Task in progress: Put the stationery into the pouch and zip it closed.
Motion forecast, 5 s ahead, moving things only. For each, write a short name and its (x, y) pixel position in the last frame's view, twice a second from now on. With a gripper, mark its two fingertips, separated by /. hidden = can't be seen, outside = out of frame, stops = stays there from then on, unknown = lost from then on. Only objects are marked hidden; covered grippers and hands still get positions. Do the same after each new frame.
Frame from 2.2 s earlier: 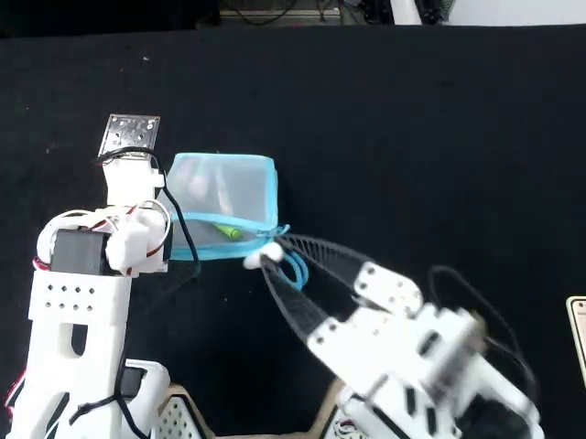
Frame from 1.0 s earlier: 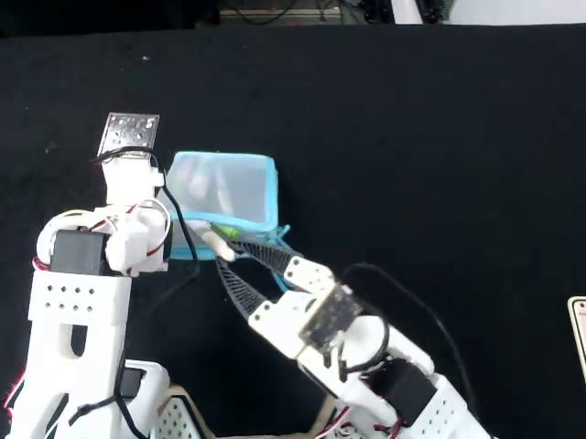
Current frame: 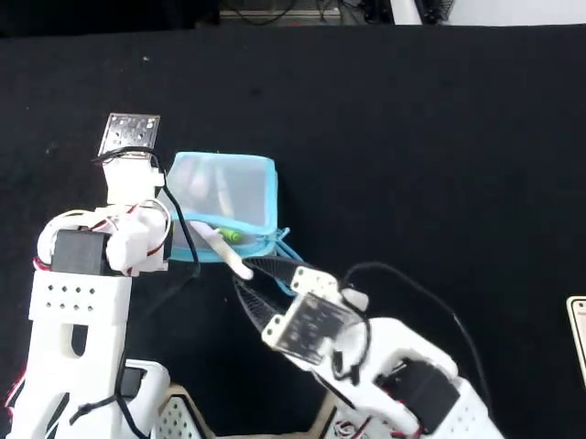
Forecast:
blue mesh zipper pouch: (221, 207) (220, 207) (220, 208) (220, 205) (220, 204) (214, 206) (206, 205) stops
white and lilac pen: (221, 250) (215, 247) (208, 244) (202, 219) (199, 201) (194, 200) (188, 200) stops
green highlighter: (211, 223) (209, 224) (207, 225) (211, 216) (211, 209) (205, 206) (199, 202) stops
left gripper: (157, 210)/(162, 215) (157, 210)/(162, 215) (157, 210)/(162, 215) (158, 210)/(163, 215) (156, 210)/(160, 214) (147, 208)/(152, 212) (136, 204)/(142, 208) stops
right gripper: (233, 276)/(243, 261) (223, 270)/(234, 255) (214, 263)/(224, 249) (218, 259)/(256, 223) (243, 243)/(306, 190) (247, 232)/(306, 182) (232, 231)/(278, 187) (241, 229)/(265, 204) (244, 235)/(255, 222) (232, 240)/(243, 228) (232, 240)/(243, 228)

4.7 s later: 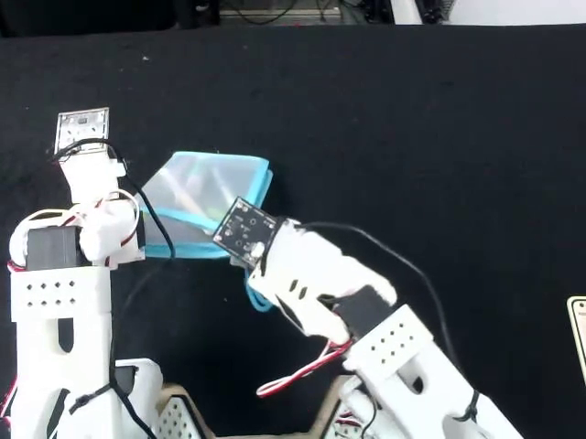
blue mesh zipper pouch: (201, 205) (201, 205) (201, 205) (201, 205) (201, 205) (202, 200) (203, 192) (203, 187) (203, 196) (202, 206) (204, 206)
white and lilac pen: (186, 201) (186, 201) (186, 201) (186, 201) (186, 201) (186, 196) (187, 186) (188, 179) (188, 184) (188, 190) (189, 191)
green highlighter: (195, 202) (195, 202) (195, 202) (195, 202) (195, 202) (199, 199) (208, 192) (215, 188) (212, 194) (210, 201) (209, 199)
left gripper: (132, 203)/(137, 207) (132, 203)/(137, 207) (132, 203)/(137, 207) (132, 203)/(137, 207) (131, 203)/(137, 206) (136, 196)/(142, 199) (148, 179)/(156, 182) (155, 168)/(167, 169) (145, 174)/(167, 175) (134, 180)/(168, 181) (128, 185)/(169, 185)
right gripper: (227, 240)/(238, 229) (235, 240)/(247, 227) (240, 242)/(252, 229) (245, 246)/(254, 232) (243, 247)/(253, 234) (246, 242)/(256, 229) (257, 229)/(268, 215) (266, 220)/(278, 204) (268, 221)/(279, 203) (271, 222)/(280, 203) (274, 209)/(283, 189)

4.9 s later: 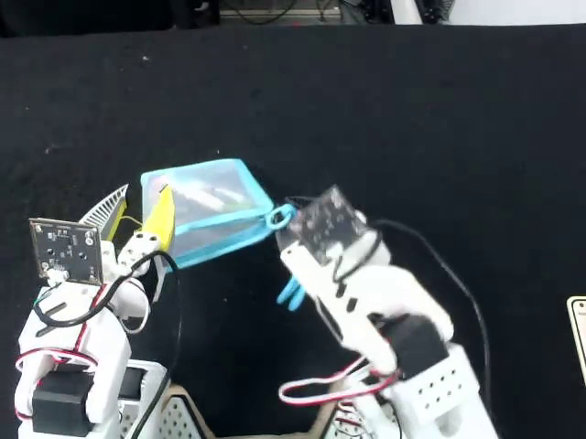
blue mesh zipper pouch: (204, 211) (204, 183) (201, 166) (197, 160) (156, 153) (169, 159) (173, 163) (173, 161) (174, 153) (176, 144) (175, 143)
white and lilac pen: (190, 193) (185, 183) (188, 167) (190, 157) hidden hidden hidden hidden hidden hidden hidden
green highlighter: (211, 203) (204, 183) (193, 172) hidden (151, 153) (177, 160) (182, 168) (181, 172) hidden hidden hidden
left gripper: (128, 184)/(168, 184) (129, 188)/(169, 188) (133, 189)/(173, 189) (136, 176)/(173, 179) (107, 169)/(143, 164) (120, 168)/(154, 164) (161, 193)/(193, 201) (181, 210)/(214, 223) (164, 201)/(199, 209) (146, 192)/(183, 196) (155, 191)/(192, 195)
right gripper: (276, 219)/(285, 198) (267, 170)/(278, 152) (261, 144)/(272, 128) (252, 148)/(263, 132) (217, 182)/(226, 166) (208, 200)/(218, 183) (207, 202)/(217, 185) (207, 200)/(218, 183) (210, 197)/(220, 180) (213, 194)/(222, 177) (214, 194)/(223, 176)

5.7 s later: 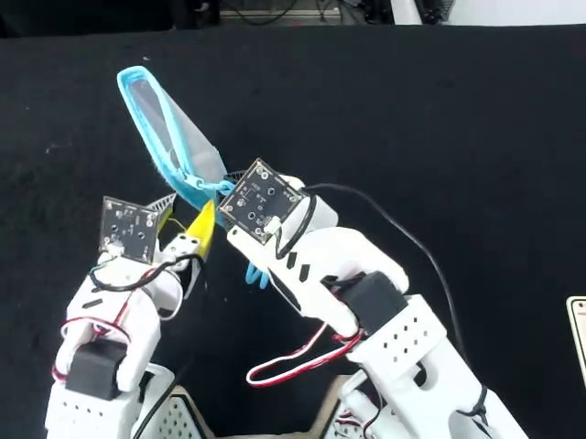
blue mesh zipper pouch: (174, 145) (180, 140) (185, 146) (191, 155) (195, 154) (197, 154) (197, 154) (195, 157) (197, 161) stops
left gripper: (177, 193)/(211, 199) (180, 188)/(198, 193) (179, 193)/(187, 197) (162, 197)/(181, 201) (150, 203)/(187, 210) (162, 198)/(202, 209) (178, 184)/(212, 198) (177, 190)/(202, 202) (175, 198)/(195, 208) stops
right gripper: (214, 193)/(223, 176) (215, 195)/(223, 177) (213, 194)/(222, 176) (212, 192)/(220, 174) (213, 192)/(222, 173) (214, 192)/(223, 173) (214, 193)/(222, 173) (208, 200)/(216, 180) (202, 209)/(218, 176) (199, 217)/(223, 175) (196, 225)/(223, 183)

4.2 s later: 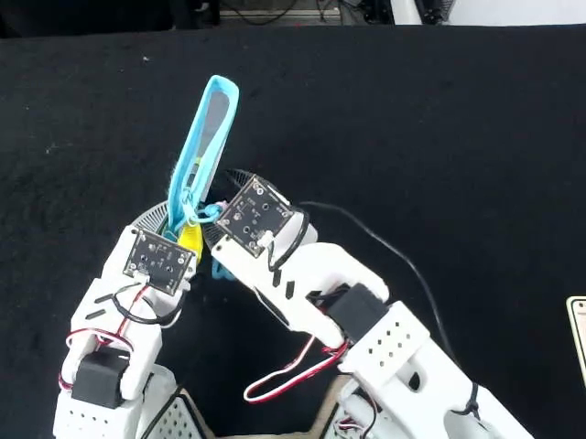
blue mesh zipper pouch: (200, 161) (200, 159) (201, 158) (201, 158) (202, 158) (203, 157) (204, 158) (205, 159) (207, 161) (214, 168) (216, 171)
white and lilac pen: hidden hidden (200, 170) (200, 170) (201, 169) (202, 169) (202, 171) (203, 172) (201, 175) (203, 182) (203, 184)
green highlighter: (192, 179) hidden hidden hidden hidden hidden hidden hidden hidden (197, 202) (198, 203)
left gripper: (176, 199)/(194, 209) (176, 197)/(194, 208) (177, 196)/(194, 207) (177, 196)/(194, 207) (177, 195)/(195, 207) (178, 195)/(196, 207) (180, 195)/(198, 208) (181, 194)/(199, 209) (183, 195)/(201, 210) (193, 200)/(211, 216) (197, 202)/(216, 219)
right gripper: (201, 212)/(223, 170) (198, 220)/(223, 178) (194, 227)/(220, 186) (188, 228)/(208, 198) (194, 227)/(204, 213) (203, 217)/(212, 206) (218, 197)/(228, 184) (229, 183)/(241, 167) (248, 169)/(261, 151) (265, 158)/(281, 141) (273, 150)/(288, 133)

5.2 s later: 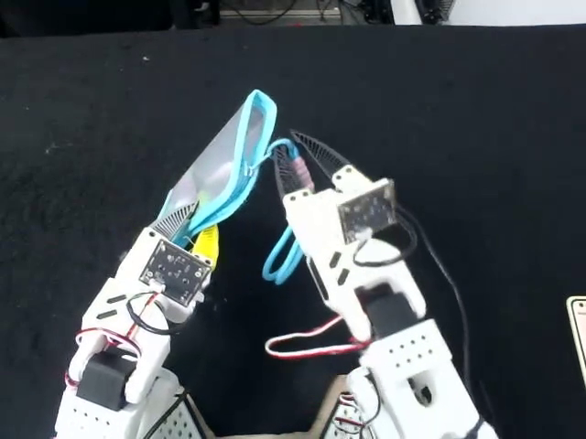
blue mesh zipper pouch: (217, 171) (223, 177) (224, 187) (222, 186) (219, 189) (219, 189) (218, 189) (217, 185) (215, 182) (210, 176) (204, 169)
white and lilac pen: (203, 184) (210, 183) (217, 187) (215, 187) (213, 189) (213, 189) (213, 189) (210, 188) (207, 187) hidden hidden
green highlighter: (199, 203) (205, 205) (210, 209) (210, 209) (210, 209) (210, 209) (209, 208) (207, 207) (204, 205) hidden hidden
left gripper: (199, 202)/(217, 219) (206, 204)/(223, 223) (211, 209)/(227, 228) (211, 209)/(228, 228) (211, 209)/(228, 228) (211, 209)/(228, 228) (210, 208)/(227, 227) (208, 206)/(225, 225) (205, 205)/(222, 223) (198, 201)/(215, 218) (189, 197)/(206, 212)
right gripper: (275, 146)/(290, 130) (285, 130)/(299, 118) (307, 113)/(325, 103) (306, 105)/(321, 96) (305, 109)/(320, 101) (305, 109)/(320, 101) (302, 112)/(319, 103) (289, 130)/(315, 117) (276, 148)/(310, 131) (283, 150)/(319, 135) (302, 141)/(338, 134)

